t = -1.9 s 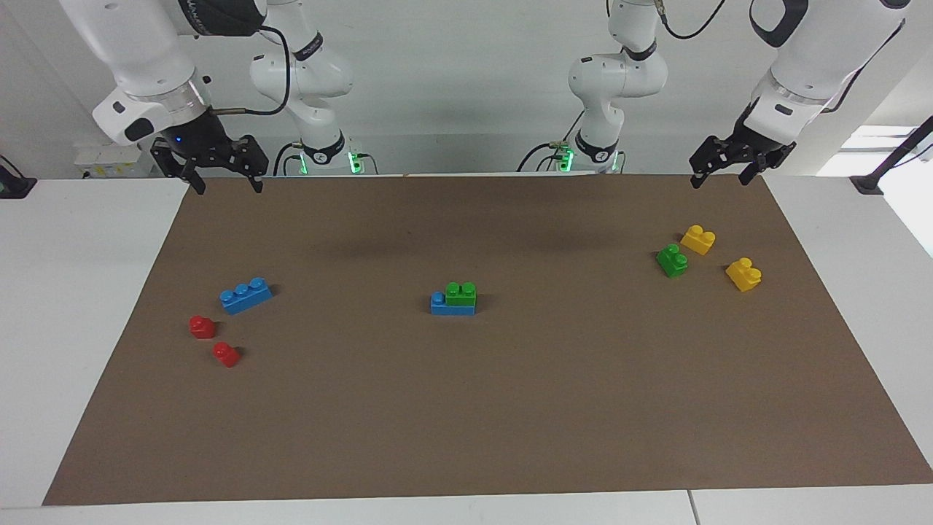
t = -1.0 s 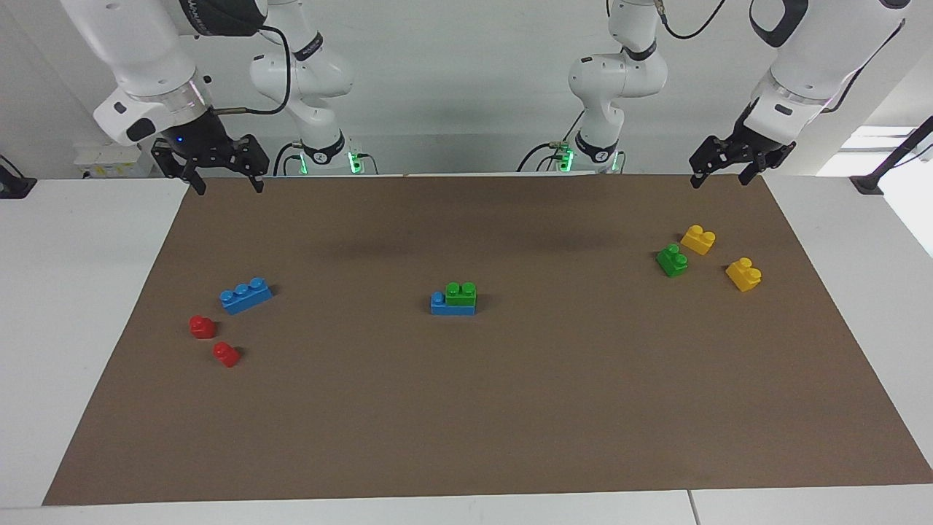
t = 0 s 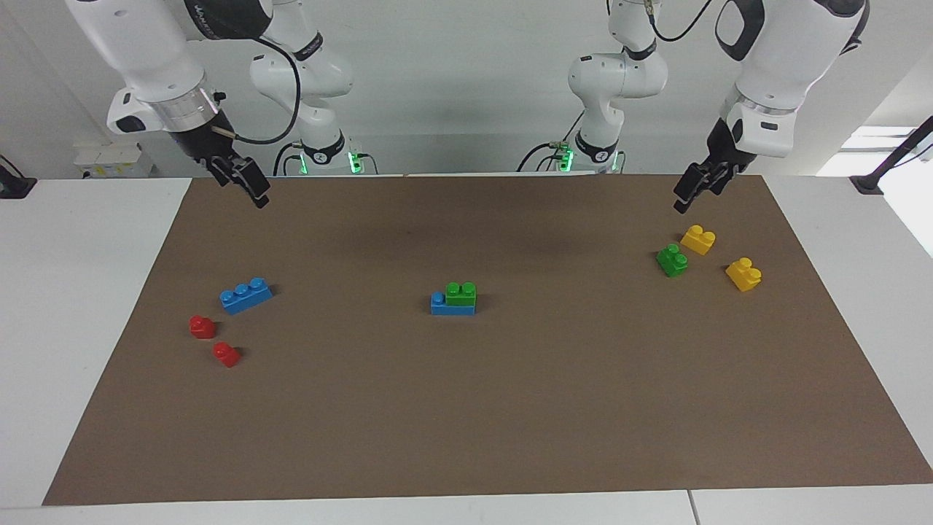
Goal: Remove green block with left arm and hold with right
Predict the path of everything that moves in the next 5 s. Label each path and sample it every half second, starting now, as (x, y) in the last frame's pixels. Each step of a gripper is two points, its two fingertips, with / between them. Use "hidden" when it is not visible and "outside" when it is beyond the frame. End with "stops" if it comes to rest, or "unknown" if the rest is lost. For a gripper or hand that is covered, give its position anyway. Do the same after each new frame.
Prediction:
robot's left gripper: (681, 210)/(713, 192) (656, 219)/(675, 193) (615, 232)/(623, 202) (579, 250)/(577, 216) (536, 275)/(530, 239) (502, 286)/(494, 251) (485, 303)/(478, 269) (480, 305)/(472, 272) (475, 307)/(466, 274) stops
robot's right gripper: (230, 183)/(263, 204) (301, 186)/(313, 216) (347, 208)/(350, 243) (367, 236)/(369, 272) (397, 251)/(398, 287) (414, 261)/(416, 297) (422, 266)/(424, 301) (429, 277)/(430, 311) (435, 285)/(437, 318) (437, 287)/(438, 321) (441, 293)/(442, 316)

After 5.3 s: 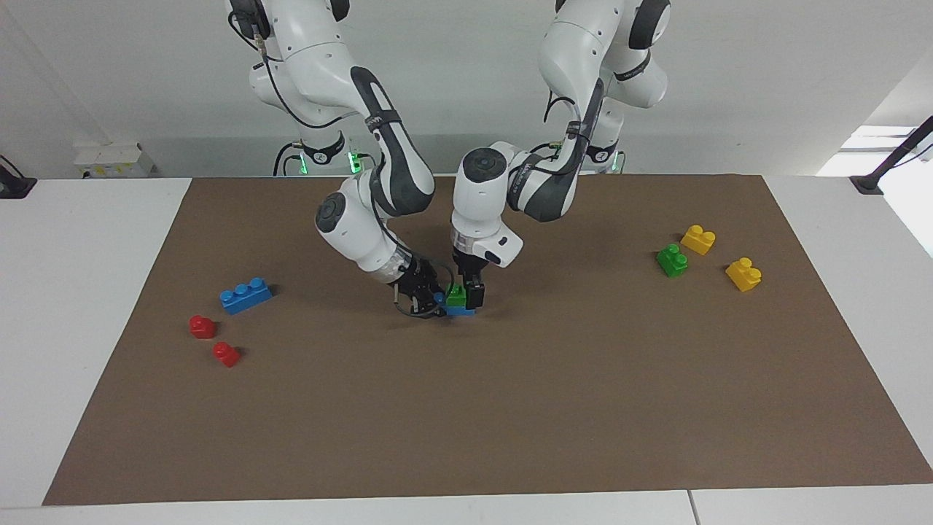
green block: (461, 296) (461, 299) (461, 299) (464, 300) (500, 286) (548, 285) (603, 295) (657, 300) (688, 306) (690, 318) (690, 319)
long blue block: (453, 305) (452, 309) (453, 309) (455, 311) (455, 311) (437, 310) (383, 313) (312, 324) (278, 332) stops
robot's left gripper: (470, 308)/(462, 276) (470, 309)/(462, 279) (468, 307)/(465, 295) (472, 306)/(468, 295) (506, 285)/(500, 273) (566, 298)/(564, 284) (639, 310)/(639, 296) (683, 310)/(685, 298) (697, 320)/(700, 310) (696, 330)/(699, 319) (694, 334)/(701, 313)
robot's right gripper: (444, 299)/(443, 315) (444, 303)/(443, 315) (444, 303)/(443, 315) (447, 303)/(446, 315) (447, 304)/(446, 316) (426, 303)/(426, 316) (331, 312)/(331, 325) (275, 323)/(274, 336) (264, 327)/(263, 340) stops

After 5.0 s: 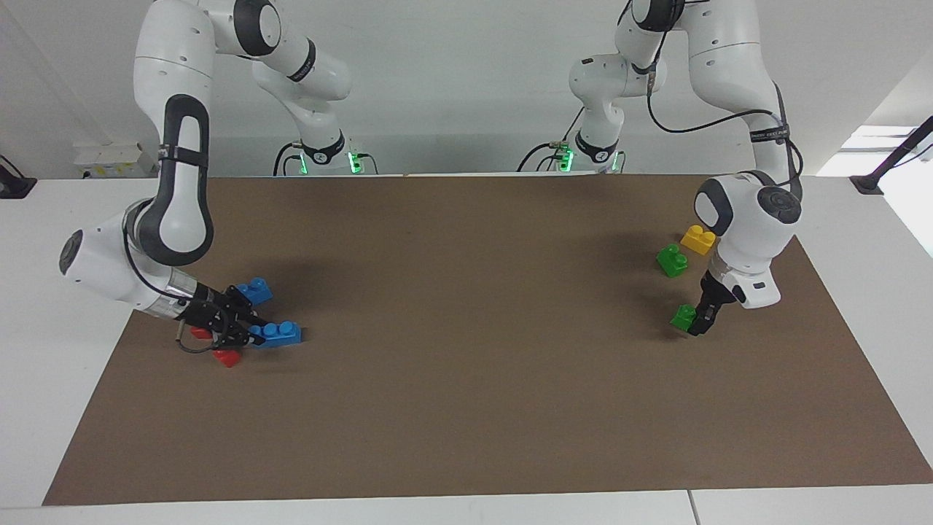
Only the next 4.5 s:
robot's left gripper: (694, 333)/(701, 315) (700, 327)/(710, 299) (722, 283)/(732, 253) (740, 242)/(748, 214) (750, 231)/(757, 203) (751, 211)/(759, 186) (767, 198)/(791, 179) (739, 186)/(782, 176) (722, 179)/(768, 173) (718, 175)/(765, 171)
robot's right gripper: (265, 326)/(263, 342) (261, 316)/(258, 349) (234, 303)/(232, 335) (217, 267)/(246, 287) (226, 212)/(273, 215) (222, 199)/(274, 196) (214, 202)/(267, 198) (207, 200)/(260, 197) stops

